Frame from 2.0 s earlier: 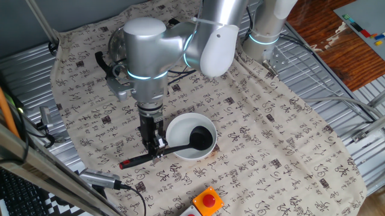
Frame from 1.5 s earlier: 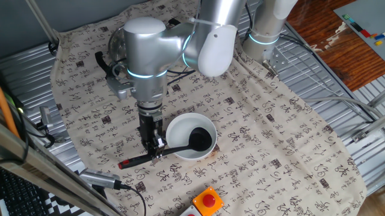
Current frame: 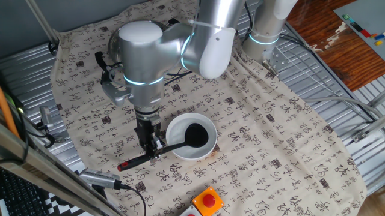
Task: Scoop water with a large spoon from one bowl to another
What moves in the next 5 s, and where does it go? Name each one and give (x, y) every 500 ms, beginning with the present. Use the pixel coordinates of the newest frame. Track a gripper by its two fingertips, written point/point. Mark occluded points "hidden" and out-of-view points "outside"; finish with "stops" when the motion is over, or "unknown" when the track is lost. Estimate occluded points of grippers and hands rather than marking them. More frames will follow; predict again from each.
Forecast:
black ladle with red handle tip: (167, 148) (165, 150) (163, 151) (161, 151) (160, 151) (160, 151) (160, 150) (159, 150) (158, 150) stops
gripper: (154, 160)/(150, 157) (152, 161)/(149, 158) (150, 163)/(147, 159) (148, 164)/(145, 160) (147, 164)/(144, 160) (146, 164)/(143, 160) (145, 164)/(142, 160) (146, 163)/(142, 159) stops

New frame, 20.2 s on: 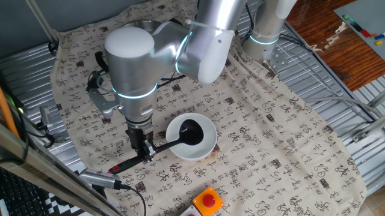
black ladle with red handle tip: (161, 147) (161, 147) (161, 147) (160, 146) (159, 142) (158, 140) (158, 139) (158, 138) (155, 132) (150, 124) (148, 121)
gripper: (146, 161)/(143, 157) (147, 160)/(143, 156) (146, 161)/(143, 157) (146, 159)/(143, 155) (144, 154)/(140, 150) (144, 154)/(141, 150) (144, 154)/(141, 150) (144, 154)/(141, 150) (142, 145)/(138, 142) (135, 137)/(132, 134) (134, 133)/(131, 129)

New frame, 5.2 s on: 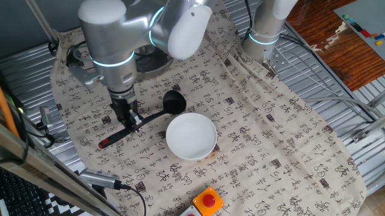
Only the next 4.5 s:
black ladle with red handle tip: (147, 119) (147, 119) (143, 111) (140, 102) (138, 97) (139, 97) (138, 93) (138, 89) (136, 83) (131, 71)
gripper: (134, 133)/(130, 130) (134, 133)/(131, 129) (130, 124)/(126, 121) (127, 111)/(123, 108) (126, 112)/(123, 109) (127, 111)/(123, 108) (126, 111)/(123, 108) (126, 108)/(122, 104) (123, 94)/(120, 91) (119, 84)/(116, 81)

